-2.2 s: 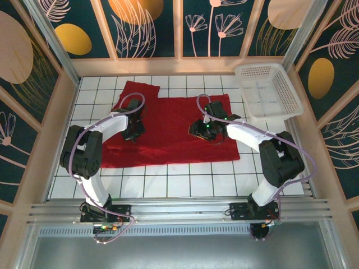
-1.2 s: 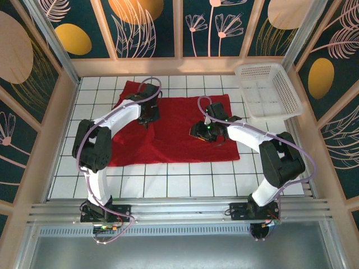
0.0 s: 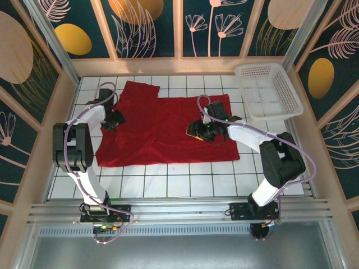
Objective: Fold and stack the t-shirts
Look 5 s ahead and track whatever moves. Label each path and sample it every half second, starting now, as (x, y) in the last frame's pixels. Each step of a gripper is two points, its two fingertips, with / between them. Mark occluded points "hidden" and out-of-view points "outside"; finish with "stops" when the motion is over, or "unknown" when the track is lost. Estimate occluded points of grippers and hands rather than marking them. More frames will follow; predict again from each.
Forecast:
robot's left gripper: (114, 127)/(121, 123) (120, 132)/(126, 128) (123, 127)/(127, 124) (119, 122)/(122, 119) (117, 131)/(121, 129) (120, 132)/(120, 132) (119, 123)/(119, 123) (115, 123)/(122, 119) (126, 119)/(129, 117) (122, 132)/(128, 127) (114, 130)/(118, 124)

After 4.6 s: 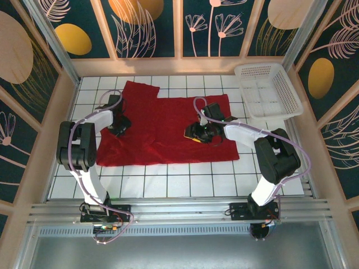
robot's left gripper: (120, 133)/(126, 128) (113, 127)/(117, 122) (112, 125)/(113, 122) (113, 129)/(114, 125) (112, 128)/(115, 121) (109, 121)/(111, 120) (109, 127)/(114, 125) (112, 128)/(114, 127) (113, 127)/(113, 127) (113, 125)/(114, 125) (114, 125)/(115, 125)

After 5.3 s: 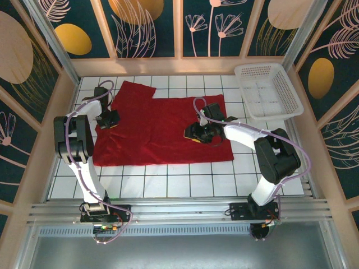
red t-shirt: (160, 128) (160, 128) (160, 128) (160, 128) (160, 128) (158, 131) (153, 135) stops
robot's left gripper: (114, 125)/(114, 125) (115, 120)/(116, 120) (117, 114)/(117, 114) (113, 115)/(118, 113) (114, 130)/(119, 126) (115, 141)/(118, 139) (127, 121)/(132, 119) (137, 135)/(144, 134) (139, 134)/(139, 134) (142, 131)/(142, 131) (138, 115)/(147, 113)
robot's right gripper: (185, 136)/(192, 139) (185, 136)/(192, 139) (185, 136)/(192, 139) (186, 136)/(193, 139) (201, 137)/(207, 140) (208, 149)/(214, 151) (199, 143)/(207, 146) (193, 127)/(201, 130) (193, 127)/(201, 130) (193, 127)/(200, 130) (197, 118)/(204, 122)

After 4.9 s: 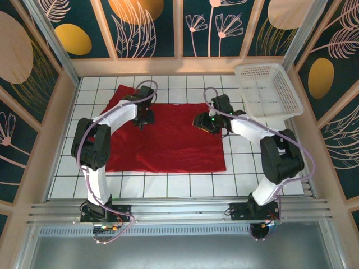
red t-shirt: (153, 135) (153, 135) (153, 135) (153, 135) (153, 135) (153, 135) (153, 135) (153, 135) (153, 136) (155, 141) (155, 148)
robot's left gripper: (140, 122)/(149, 121) (115, 93)/(120, 89) (107, 89)/(113, 83) (110, 88)/(117, 82) (113, 89)/(119, 84) (116, 90)/(118, 89) (125, 94)/(125, 93) (117, 87)/(118, 87) (111, 97)/(111, 96) (94, 105)/(94, 105) (90, 135)/(90, 134)
robot's right gripper: (195, 124)/(202, 127) (213, 101)/(220, 105) (213, 101)/(220, 104) (210, 103)/(211, 103) (210, 104)/(210, 104) (210, 104)/(210, 104) (210, 104)/(211, 104) (212, 101)/(212, 101) (213, 107)/(213, 107) (216, 114)/(216, 114) (221, 131)/(221, 131)

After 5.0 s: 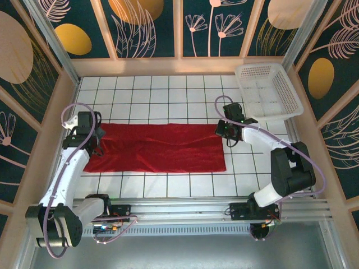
red t-shirt: (155, 148) (155, 149) (154, 150) (154, 150) (155, 147) (164, 136) (167, 133) stops
robot's left gripper: (90, 134)/(90, 134) (84, 143)/(84, 143) (87, 154)/(87, 154) (92, 140)/(96, 133) (112, 130)/(114, 127) (118, 116)/(120, 111) (136, 114)/(140, 112) (137, 123)/(142, 121) (140, 126)/(141, 126) (142, 126)/(142, 126) (147, 134)/(148, 134)
robot's right gripper: (221, 131)/(221, 131) (222, 136)/(222, 136) (223, 143)/(223, 143) (215, 132)/(219, 134) (212, 132)/(215, 133) (220, 113)/(224, 116) (201, 110)/(208, 113) (199, 114)/(206, 118) stops

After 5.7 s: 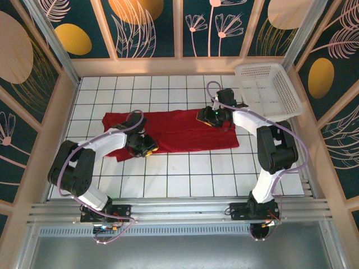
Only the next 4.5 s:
red t-shirt: (167, 133) (167, 133) (167, 133) (167, 133) (168, 132) (169, 131) (170, 129) (174, 129) (180, 129) (185, 129)
robot's left gripper: (151, 152)/(155, 149) (109, 141)/(114, 136) (112, 142)/(116, 138) (114, 137)/(114, 137) (109, 123)/(109, 123) (100, 131)/(107, 125) (129, 142)/(131, 139) (147, 102)/(150, 99) (167, 98)/(174, 91) (156, 153)/(164, 148)
robot's right gripper: (198, 118)/(205, 122) (195, 120)/(202, 123) (194, 120)/(200, 123) (193, 121)/(199, 124) (193, 121)/(200, 124) (209, 116)/(214, 119) (219, 117)/(223, 119) (216, 149)/(220, 151) (194, 154)/(202, 158) (211, 162)/(219, 165)

